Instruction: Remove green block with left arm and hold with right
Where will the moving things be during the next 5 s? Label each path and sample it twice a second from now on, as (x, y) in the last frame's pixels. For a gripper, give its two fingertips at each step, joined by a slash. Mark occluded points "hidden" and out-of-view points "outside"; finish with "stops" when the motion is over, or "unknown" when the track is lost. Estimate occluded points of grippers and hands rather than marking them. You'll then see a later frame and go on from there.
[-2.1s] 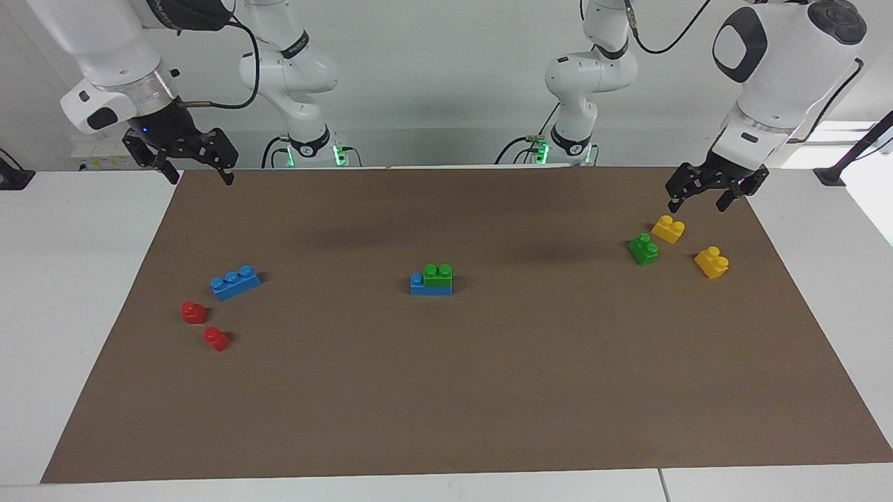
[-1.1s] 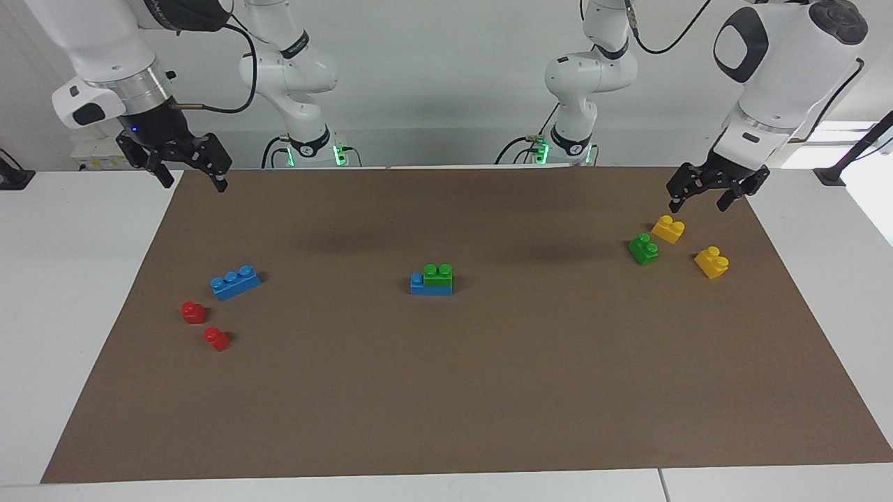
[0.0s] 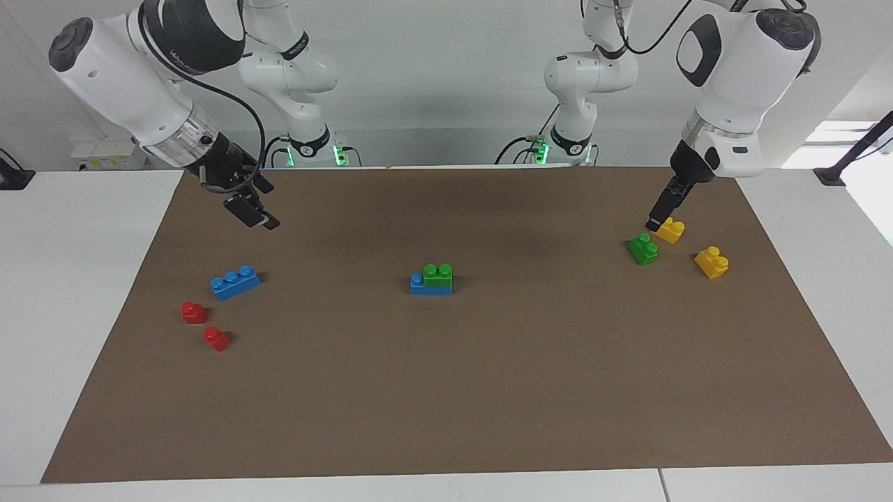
robot's left gripper: (657, 226)/(678, 203) (631, 232)/(637, 202) (580, 233)/(577, 201) (534, 239)/(526, 207) (500, 255)/(489, 224) (481, 264)/(469, 234) (463, 275)/(452, 245) (452, 281)/(441, 250) (448, 283)/(438, 252) stops
robot's right gripper: (265, 191)/(272, 224) (315, 205)/(318, 241) (352, 219)/(354, 255) (371, 228)/(369, 263) (389, 239)/(387, 272) (397, 249)/(395, 282) (402, 253)/(400, 286) (410, 262)/(408, 294) (410, 270)/(408, 302) (419, 273)/(417, 304) (422, 276)/(420, 304)

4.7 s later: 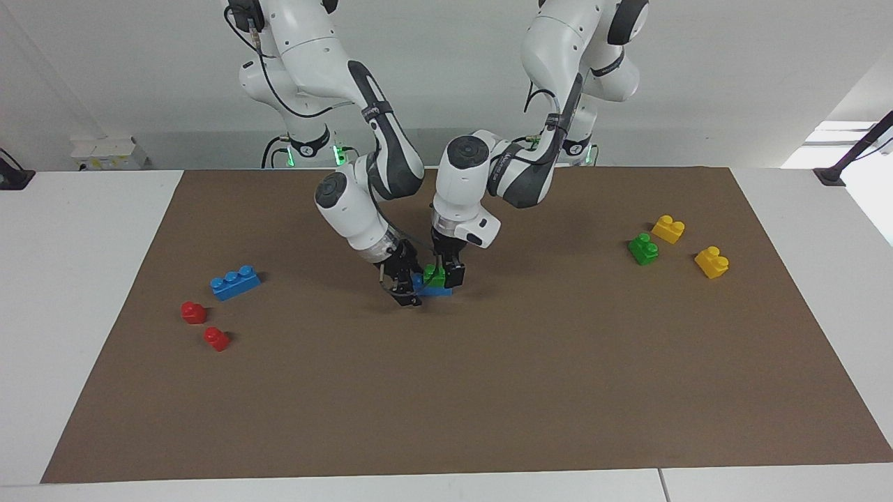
green brick: (438, 275) (438, 275) (438, 278) (438, 282) (437, 283) (437, 283) (444, 268) (458, 252) (471, 255) (589, 269) (633, 268)
long blue brick: (431, 284) (431, 284) (431, 287) (431, 293) (430, 294) (430, 294) (430, 294) (430, 295) (424, 298) (290, 305) (262, 318)
robot's left gripper: (448, 287)/(437, 257) (448, 288)/(437, 258) (449, 289)/(437, 258) (449, 290)/(437, 260) (448, 293)/(438, 271) (448, 292)/(443, 280) (452, 279)/(447, 268) (472, 257)/(467, 246) (514, 272)/(510, 260) (594, 280)/(592, 268) (643, 277)/(644, 265)
robot's right gripper: (421, 276)/(419, 304) (423, 281)/(421, 301) (423, 287)/(422, 299) (422, 289)/(421, 300) (421, 291)/(420, 302) (421, 291)/(420, 302) (421, 291)/(420, 302) (420, 293)/(419, 304) (378, 299)/(377, 311) (277, 303)/(276, 316) (255, 320)/(254, 333)

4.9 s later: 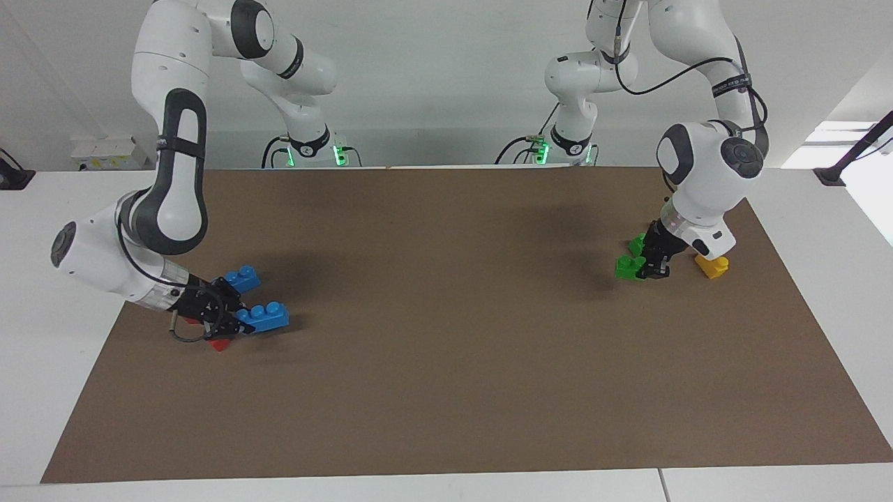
green brick: (632, 266) (639, 278) (643, 288) (644, 293) (652, 297) stops
robot's left gripper: (642, 277)/(641, 265) (652, 283)/(653, 272) (652, 300)/(653, 289) (653, 305)/(654, 294) (667, 308)/(667, 297) (667, 311)/(668, 297) (668, 316)/(671, 287) (682, 302)/(685, 273) (692, 278)/(716, 255) (687, 239)/(730, 230) (675, 210)/(720, 204)
robot's right gripper: (254, 319)/(254, 332) (254, 325)/(253, 338) (249, 327)/(248, 339) (245, 326)/(244, 339) (246, 321)/(244, 344) (245, 315)/(240, 345) (228, 292)/(231, 325) (210, 256)/(239, 276) (193, 207)/(243, 209) (188, 200)/(240, 202) (180, 201)/(231, 203)

